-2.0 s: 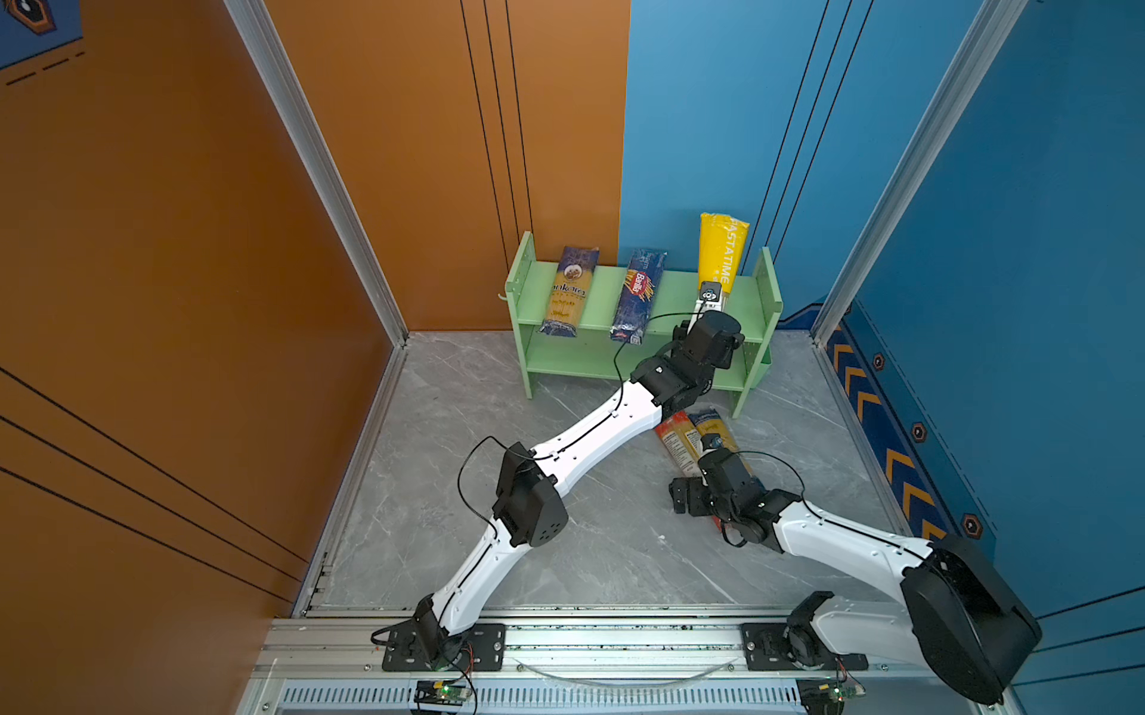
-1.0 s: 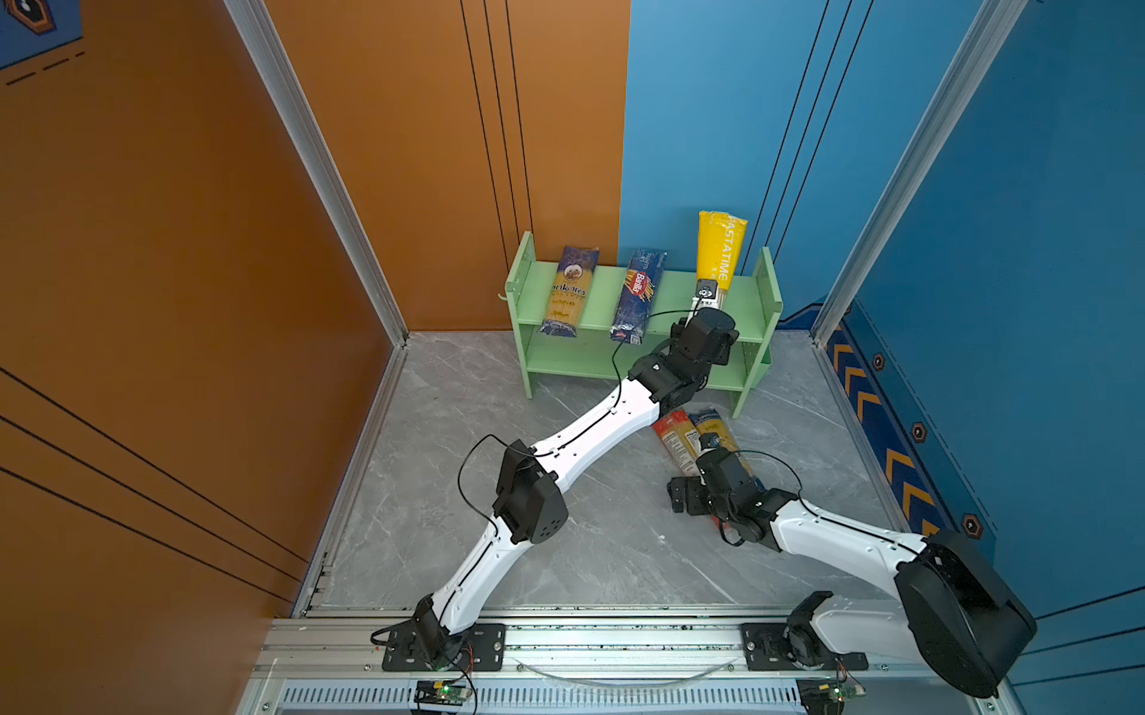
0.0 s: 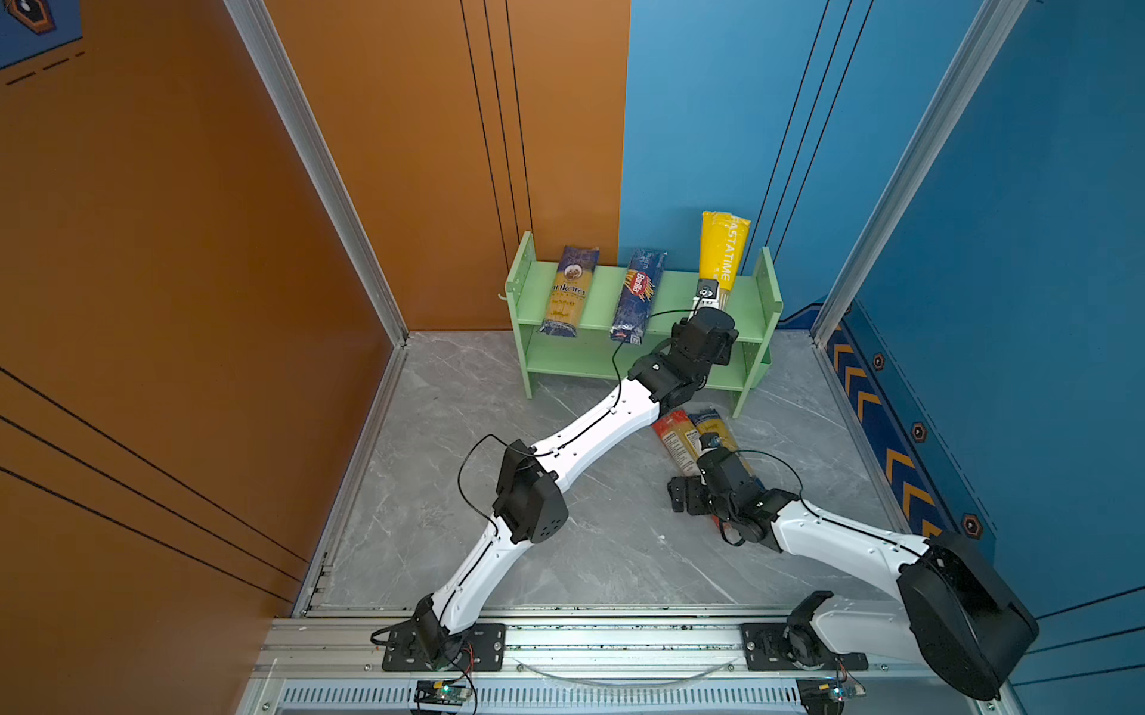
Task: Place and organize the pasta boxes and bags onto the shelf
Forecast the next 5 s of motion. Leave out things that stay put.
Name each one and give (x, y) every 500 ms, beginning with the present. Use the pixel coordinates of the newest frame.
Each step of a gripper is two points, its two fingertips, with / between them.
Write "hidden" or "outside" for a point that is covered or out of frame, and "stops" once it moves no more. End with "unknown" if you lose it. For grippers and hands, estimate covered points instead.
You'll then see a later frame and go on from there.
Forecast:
yellow pasta bag: (716, 279) (716, 288) (714, 302) stops
red spaghetti bag: (701, 470) (701, 470) (701, 470) (701, 470) (701, 470) (701, 470) (699, 470) (689, 469) (679, 468) (666, 467) (654, 467)
robot's left gripper: (700, 318)/(720, 320) (699, 316)/(723, 318) (705, 302)/(729, 304) (704, 300)/(730, 303) (687, 286)/(721, 291) (637, 334)/(687, 345) (590, 402)/(637, 412) (565, 450)/(610, 456) (549, 459)/(594, 463) (546, 467)/(590, 472) (570, 471)/(611, 480)
robot's right gripper: (671, 487)/(712, 484) (670, 487)/(711, 484) (670, 487)/(711, 484) (670, 486)/(712, 483) (678, 478)/(720, 476) (725, 455)/(770, 465) (739, 470)/(787, 483) (722, 473)/(769, 479) (672, 474)/(716, 469) (668, 486)/(713, 480) (731, 465)/(781, 474)

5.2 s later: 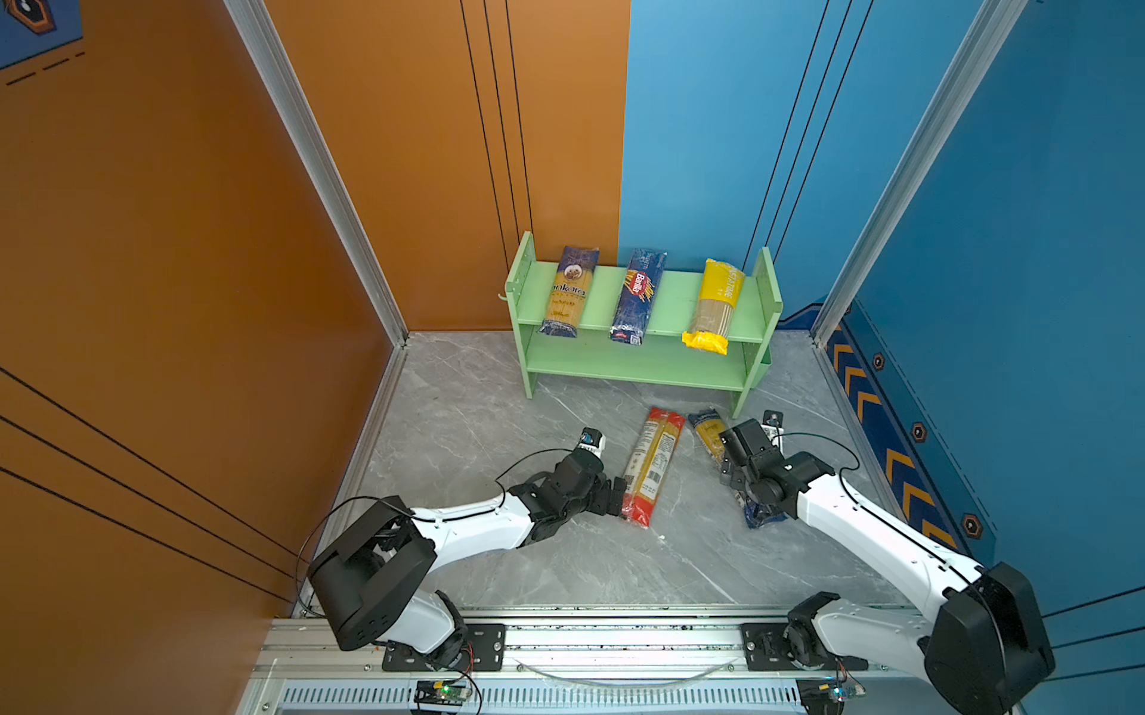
red spaghetti bag: (649, 467) (641, 465) (632, 463) (618, 463) (615, 463) stops
robot's left gripper: (585, 474)/(626, 485) (595, 480)/(635, 495) (573, 481)/(614, 494) (572, 486)/(612, 500) (580, 487)/(621, 500) (590, 491)/(631, 505) (589, 491)/(631, 505) (570, 489)/(611, 504) stops
robot's right gripper: (736, 465)/(787, 476) (701, 468)/(746, 473) (655, 444)/(696, 446) (654, 447)/(698, 448) (687, 446)/(734, 448) (695, 452)/(742, 455) stops

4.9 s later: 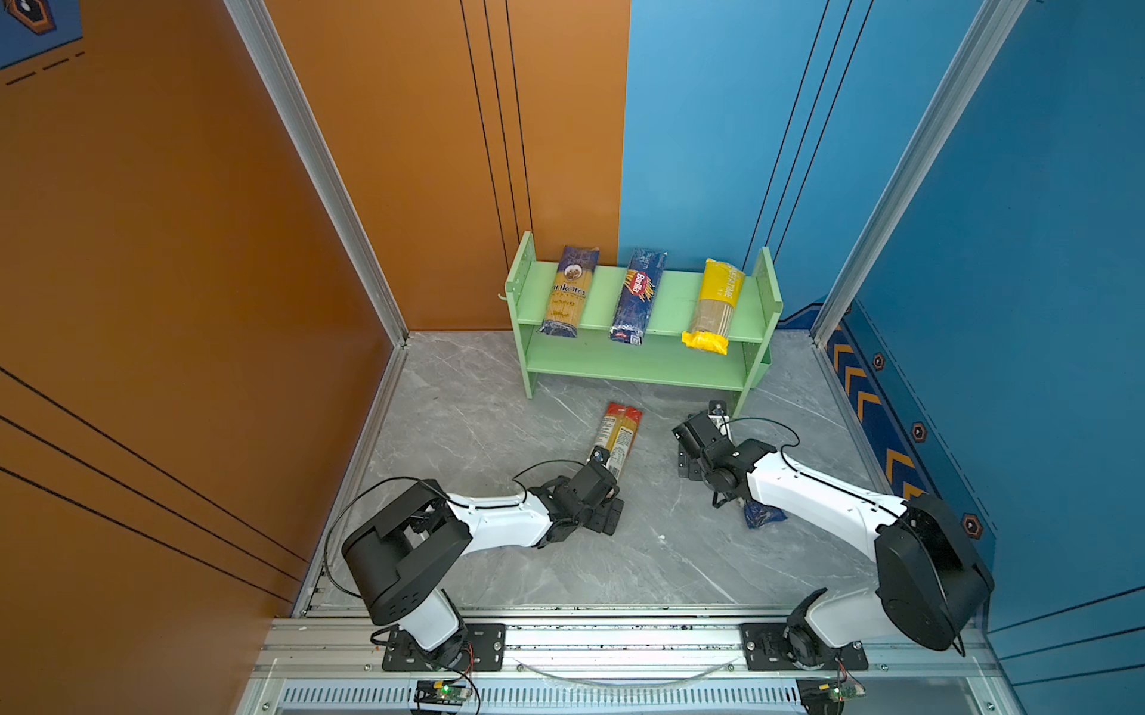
red spaghetti bag: (608, 459) (608, 459) (608, 459) (608, 458) (589, 464) (573, 467) (566, 463) (558, 461) (560, 461) (567, 452) (573, 429)
robot's left gripper: (577, 491)/(615, 508) (580, 492)/(610, 504) (589, 493)/(605, 500) (593, 492)/(604, 496) (580, 497)/(590, 501) (559, 498)/(569, 501) (553, 494)/(563, 497) (542, 496)/(552, 499) (542, 497)/(552, 500) (548, 489)/(558, 493) (554, 467)/(564, 471)

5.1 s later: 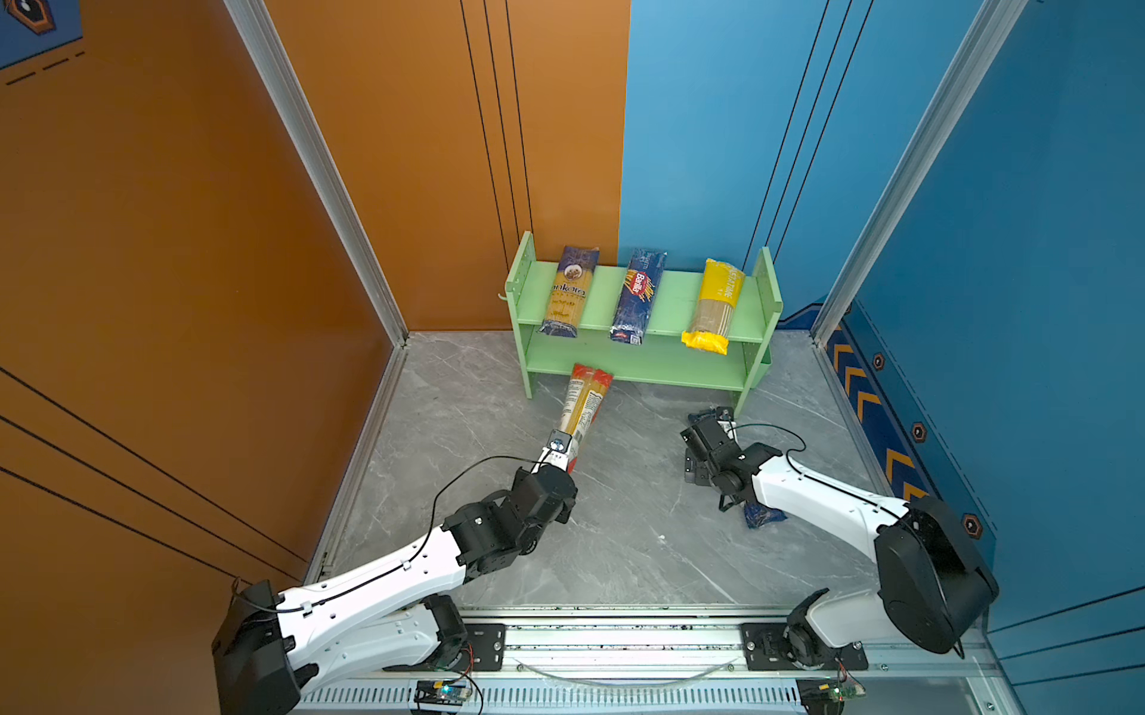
red spaghetti bag: (574, 425) (574, 395) (578, 375) (583, 371) (589, 366) stops
robot's left gripper: (555, 465)/(565, 469) (558, 431)/(568, 434) (564, 414)/(574, 417) (583, 386)/(593, 388) (585, 384)/(594, 386) (586, 378)/(595, 379) (588, 379)/(597, 381) (587, 370)/(596, 372) (587, 373)/(596, 374) (585, 372)/(593, 374) (579, 357)/(602, 360)

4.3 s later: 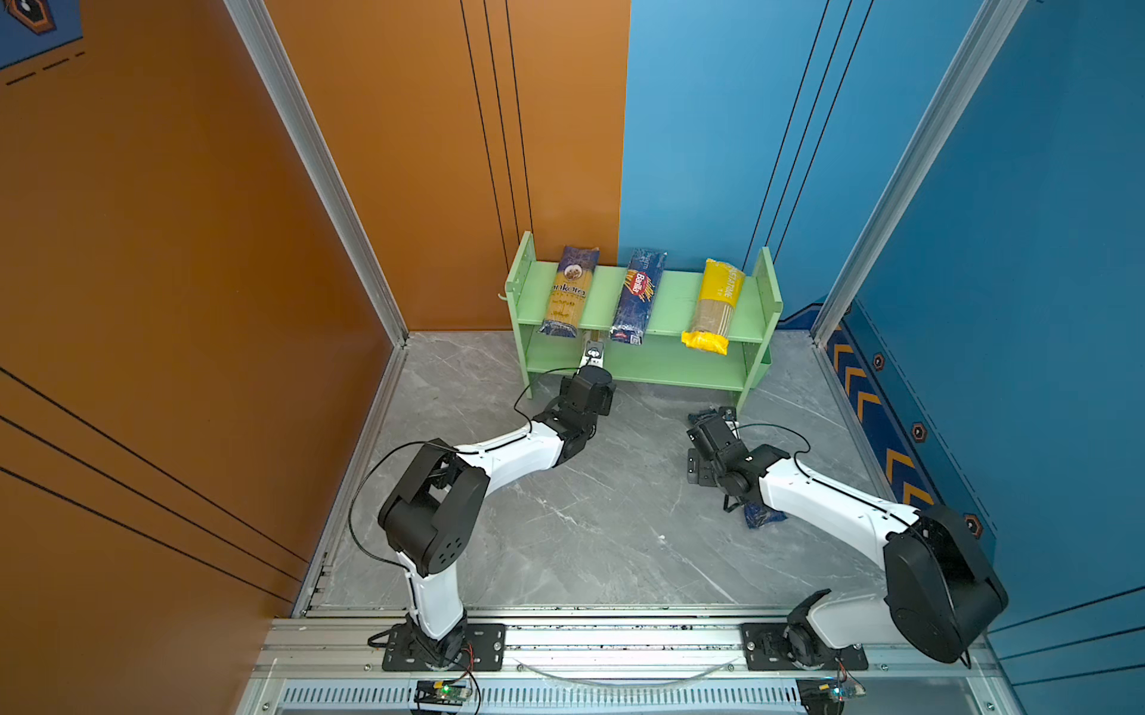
navy and gold spaghetti bag: (735, 468) (735, 468) (735, 468) (735, 468) (735, 468) (735, 468) (735, 468) (725, 466) (705, 461) stops
robot's left gripper: (585, 372)/(594, 374) (582, 363)/(598, 366) (572, 362)/(598, 365) (563, 377)/(591, 380) (557, 411)/(588, 415) (550, 442)/(591, 448) (547, 449)/(593, 456) (547, 450)/(593, 457) (549, 454)/(594, 462) (594, 477)/(633, 501) (641, 481)/(677, 511)
robot's right gripper: (699, 463)/(745, 466) (699, 464)/(745, 467) (700, 466)/(746, 467) (719, 463)/(768, 468) (736, 469)/(786, 479) (757, 484)/(807, 503) (777, 492)/(825, 515) (762, 494)/(810, 508) (715, 489)/(761, 497) (729, 475)/(776, 491) (741, 482)/(787, 502)

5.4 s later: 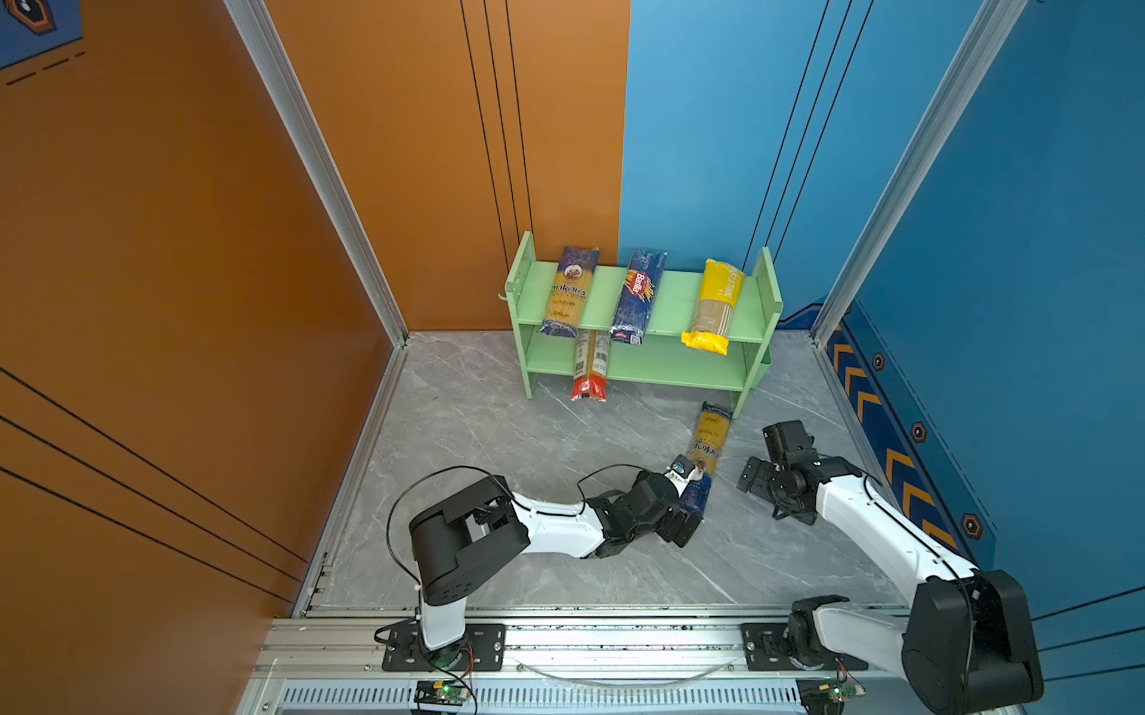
navy and gold spaghetti bag: (701, 459) (701, 459) (701, 458) (700, 457) (692, 458) (670, 459) (653, 459) stops
robot's left gripper: (665, 484)/(701, 515) (678, 487)/(714, 518) (683, 488)/(709, 507) (691, 488)/(698, 492) (678, 486)/(684, 490) (642, 493)/(648, 495) (631, 494)/(651, 504) (628, 497)/(661, 517) (640, 494)/(662, 504) (646, 488)/(661, 495) (639, 491)/(653, 498)

